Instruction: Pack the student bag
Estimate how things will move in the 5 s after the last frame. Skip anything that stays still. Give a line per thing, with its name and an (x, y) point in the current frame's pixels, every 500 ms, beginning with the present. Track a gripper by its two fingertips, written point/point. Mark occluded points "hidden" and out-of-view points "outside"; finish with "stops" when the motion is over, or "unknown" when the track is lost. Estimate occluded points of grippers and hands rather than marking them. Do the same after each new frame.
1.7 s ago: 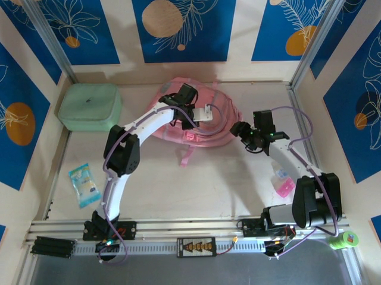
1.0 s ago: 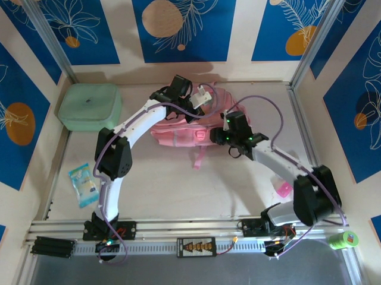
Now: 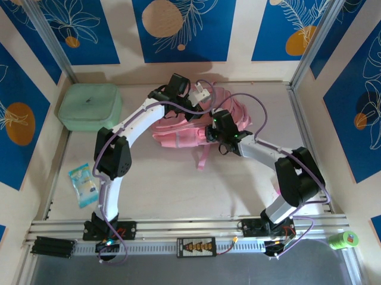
pink backpack: (201, 116) (200, 116) (199, 117) (198, 118) (198, 118) (190, 116) (182, 115) (177, 115) (176, 115) (177, 115) (188, 119)
robot's left gripper: (204, 114)/(204, 114) (203, 117)/(203, 117) (203, 118)/(203, 119) (203, 119)/(203, 119) (203, 119)/(203, 119) (201, 118)/(204, 124) (168, 121)/(181, 125) (171, 138)/(178, 131) (173, 134)/(176, 130) (175, 132)/(175, 131) (180, 131)/(181, 131)
robot's right gripper: (209, 129)/(212, 129) (225, 132)/(226, 132) (224, 133)/(228, 133) (221, 133)/(225, 132) (222, 131)/(223, 131) (230, 133)/(231, 133) (203, 140)/(203, 140) (187, 141)/(188, 141) (187, 141)/(187, 141) (207, 136)/(207, 136) (207, 147)/(207, 147)

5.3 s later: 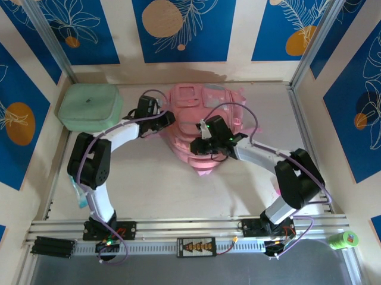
pink backpack: (202, 124) (199, 120) (199, 120) (199, 120) (199, 119) (197, 119) (195, 116) (193, 116) (191, 115) stops
robot's left gripper: (169, 122)/(174, 120) (152, 122)/(161, 116) (164, 129)/(169, 125) (168, 125)/(169, 124) (166, 120)/(166, 120) (164, 119)/(164, 119) (146, 125)/(154, 119) (151, 129)/(158, 122) (161, 129)/(165, 124) (164, 126)/(164, 126) (162, 128)/(162, 128)
robot's right gripper: (192, 148)/(192, 148) (175, 137)/(175, 137) (175, 137)/(175, 137) (175, 139)/(175, 139) (189, 140)/(190, 140) (208, 141)/(208, 141) (191, 138)/(191, 138) (176, 140)/(176, 140) (176, 140)/(176, 140) (193, 141)/(193, 141) (211, 132)/(212, 132)

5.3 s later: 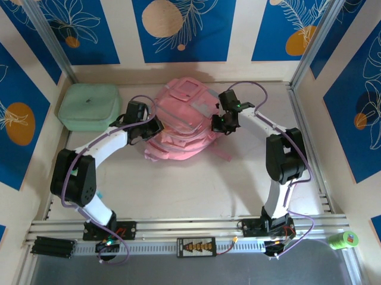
robot's left gripper: (161, 128)/(161, 128) (162, 128)/(162, 128) (162, 128)/(162, 128) (164, 128)/(164, 128) (166, 127)/(166, 127) (166, 127)/(166, 127) (166, 127)/(166, 127) (166, 126)/(166, 126) (168, 127)/(168, 127) (169, 129)/(169, 129) (161, 132)/(169, 126)
robot's right gripper: (217, 129)/(217, 129) (219, 129)/(228, 131) (193, 124)/(205, 126) (189, 123)/(201, 125) (187, 137)/(196, 136) (190, 137)/(200, 136) (188, 137)/(200, 135) (197, 135)/(199, 135) (197, 137)/(197, 137) (186, 142)/(187, 142) (194, 139)/(203, 141)

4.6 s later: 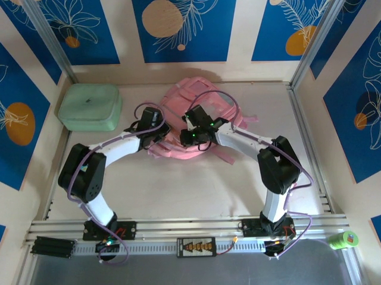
pink backpack: (195, 118) (195, 118) (194, 118) (193, 118) (193, 118) (194, 118) (195, 119) (197, 121) (200, 128) stops
robot's left gripper: (168, 129)/(169, 128) (161, 131)/(171, 125) (175, 136)/(187, 137) (179, 138)/(189, 140) (182, 140)/(189, 141) (184, 141)/(185, 142) (174, 135)/(174, 135) (183, 137)/(183, 137) (205, 143)/(205, 143) (207, 143)/(207, 143) (200, 145)/(200, 145)
robot's right gripper: (183, 141)/(185, 141) (198, 134)/(207, 137) (201, 126)/(206, 131) (202, 127)/(203, 129) (202, 127)/(203, 128) (203, 125)/(204, 126) (210, 126)/(210, 126) (214, 120)/(215, 120) (224, 119)/(231, 128) (218, 131)/(222, 137) (220, 135)/(221, 136)

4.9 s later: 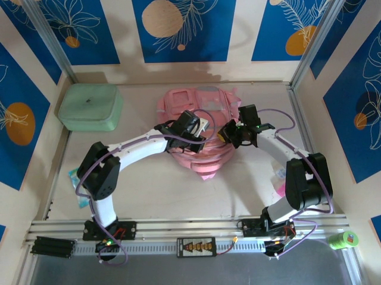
small clear sanitizer bottle: (288, 170) (288, 170) (288, 170) (288, 170) (288, 170) (288, 170) (288, 170) (288, 170) (279, 168) (266, 164) (259, 164)
robot's left gripper: (202, 145)/(202, 145) (187, 144)/(187, 144) (173, 136)/(173, 136) (173, 127)/(175, 128) (148, 110)/(167, 115) (144, 110)/(165, 113) (152, 109)/(171, 110) (156, 106)/(174, 106) (156, 107)/(175, 107) (156, 111)/(174, 111) (155, 114)/(173, 114)
robot's right gripper: (220, 135)/(221, 136) (221, 134)/(222, 134) (222, 131)/(222, 131) (221, 127)/(224, 130) (237, 122)/(251, 132) (264, 132)/(279, 145) (289, 142)/(301, 157) (294, 155)/(305, 170) (290, 158)/(298, 167) (271, 152)/(279, 159) (253, 153)/(264, 162)

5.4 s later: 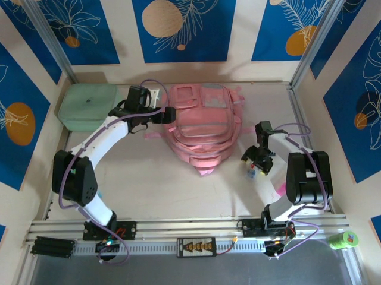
small clear sanitizer bottle: (255, 166) (256, 166) (259, 163) (266, 157) (267, 155) (268, 155) (266, 153) (242, 140) (231, 127) (226, 121) hidden
robot's left gripper: (155, 114)/(173, 114) (158, 113)/(176, 114) (162, 109)/(179, 111) (187, 110)/(201, 123) (198, 123)/(202, 140) (200, 126)/(201, 132) (203, 125)/(203, 125) (209, 116)/(209, 116) (213, 108)/(213, 108) stops
robot's right gripper: (248, 163)/(261, 171) (249, 169)/(259, 174) (253, 164)/(261, 169) (261, 154)/(266, 160) (261, 150)/(265, 156) (263, 150)/(267, 156) (260, 148)/(265, 154) (238, 135)/(242, 141) (226, 120)/(229, 127) (216, 113)/(221, 123) (227, 112)/(231, 119)

